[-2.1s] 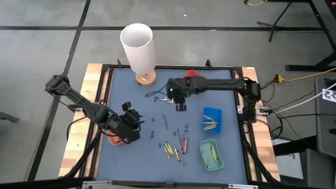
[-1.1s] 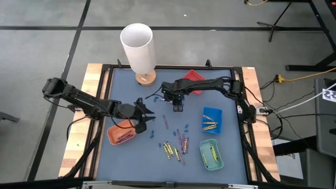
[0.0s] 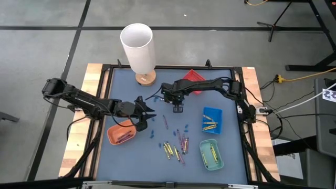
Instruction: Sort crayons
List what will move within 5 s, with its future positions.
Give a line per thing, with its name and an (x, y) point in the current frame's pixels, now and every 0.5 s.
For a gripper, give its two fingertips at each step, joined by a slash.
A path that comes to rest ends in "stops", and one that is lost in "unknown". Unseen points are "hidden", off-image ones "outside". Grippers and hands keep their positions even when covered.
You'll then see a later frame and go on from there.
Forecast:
white crayon: (172, 102) (174, 100) (175, 97) (177, 95) hidden hidden hidden hidden hidden hidden (197, 82)
robot's left gripper: (156, 112)/(156, 115) (156, 112)/(156, 115) (156, 112)/(156, 115) (156, 112)/(156, 115) (156, 112)/(156, 115) (156, 112)/(156, 115) (156, 112)/(156, 115) (156, 112)/(156, 115) (163, 110)/(163, 114) (172, 117)/(170, 120) (169, 116)/(167, 119)
robot's right gripper: (176, 102)/(176, 101) (176, 100)/(176, 100) (177, 97)/(177, 97) (186, 95)/(186, 95) (192, 84)/(192, 84) (196, 77)/(196, 77) (196, 78)/(196, 76) (194, 78)/(195, 74) (194, 78)/(195, 74) (194, 78)/(195, 74) (191, 76)/(192, 73)

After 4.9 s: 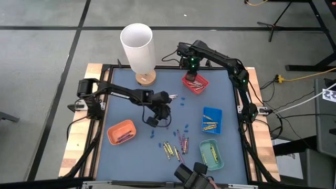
robot's left gripper: (169, 116)/(167, 119) (168, 118)/(166, 121) (166, 121)/(164, 123) (164, 122)/(163, 123) (164, 121)/(163, 122) (156, 124)/(156, 124) (141, 129)/(141, 130) (129, 136)/(129, 136) (123, 139)/(123, 139) stops
robot's right gripper: (192, 77)/(193, 74) (189, 75)/(191, 72) (189, 75)/(191, 72) (189, 75)/(191, 72) (189, 75)/(191, 72) (189, 75)/(191, 72) (190, 75)/(191, 72) (190, 76)/(192, 72) (187, 78)/(189, 75) (178, 82)/(179, 79) (173, 92)/(173, 89)

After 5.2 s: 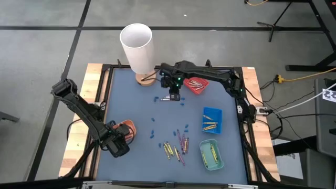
white crayon: (171, 98) (171, 98) (171, 98) (171, 98) (171, 97) hidden hidden (170, 100) (174, 98) (178, 96) (182, 94)
robot's left gripper: (122, 137)/(124, 141) (123, 137)/(124, 141) (123, 137)/(125, 141) (123, 138)/(125, 142) (124, 137)/(126, 141) (124, 137)/(126, 141) (124, 137)/(126, 141) (124, 137)/(126, 141) (126, 135)/(128, 139) (133, 131)/(135, 135) (134, 131)/(136, 135)
robot's right gripper: (171, 95)/(171, 92) (163, 101)/(162, 97) (161, 103)/(161, 99) (161, 102)/(160, 98) (163, 101)/(162, 97) (163, 101)/(162, 100) (162, 102)/(162, 102) (163, 102)/(162, 101) (167, 99)/(167, 98) (172, 98)/(172, 97) (176, 96)/(176, 96)

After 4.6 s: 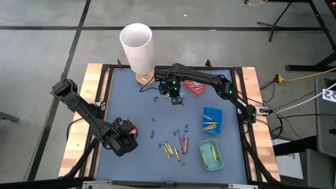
white crayon: (178, 96) (183, 94) hidden hidden (190, 79) hidden hidden hidden (190, 79) stops
robot's left gripper: (133, 131)/(136, 135) (134, 131)/(136, 135) (134, 131)/(136, 135) (138, 127)/(140, 130) (147, 125)/(149, 129) (156, 126)/(157, 131) (169, 136)/(169, 141) (169, 138)/(169, 143) (168, 138)/(168, 142) (165, 140)/(165, 145) (164, 140)/(163, 145)
robot's right gripper: (173, 97)/(173, 96) (177, 96)/(177, 95) (192, 88)/(192, 87) (191, 79)/(191, 78) (188, 77)/(188, 76) (188, 79)/(188, 75) (191, 80)/(192, 76) (190, 88)/(190, 84) (188, 113)/(188, 108) (180, 130)/(182, 125) (178, 134)/(180, 130)

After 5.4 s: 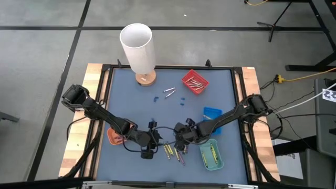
purple crayon: hidden hidden hidden hidden hidden (135, 124) (128, 129) (125, 130) hidden hidden hidden
robot's left gripper: (164, 140)/(163, 145) (164, 140)/(163, 145) (163, 144)/(161, 149) (154, 146)/(153, 151) (140, 151)/(139, 156) (136, 154)/(135, 159) (137, 153)/(136, 158) (137, 153)/(136, 158) (137, 153)/(136, 158) (139, 148)/(139, 153) (144, 140)/(144, 145)
robot's right gripper: (176, 136)/(178, 132) (177, 136)/(179, 133) (178, 134)/(178, 133) (174, 134)/(174, 134) (155, 129)/(155, 129) (137, 126)/(137, 125) (129, 129)/(129, 129) (126, 129)/(126, 129) (126, 130)/(126, 128) (127, 129)/(127, 124) (141, 125)/(141, 119)

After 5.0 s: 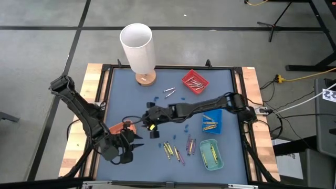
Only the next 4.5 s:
robot's left gripper: (144, 140)/(144, 145) (153, 138)/(152, 143) (166, 147)/(165, 152) (168, 153)/(166, 158) (168, 153)/(166, 157) (168, 151)/(166, 155) (166, 150)/(165, 154) (166, 151)/(165, 153) (167, 152)/(166, 152) (172, 153)/(172, 153)
robot's right gripper: (141, 125)/(141, 119) (167, 120)/(167, 114) (188, 125)/(188, 119) (194, 134)/(194, 128) (191, 137)/(191, 131) (191, 138)/(191, 132) (190, 138)/(191, 132) (191, 137)/(191, 131) (196, 133)/(196, 127) (189, 138)/(189, 132)

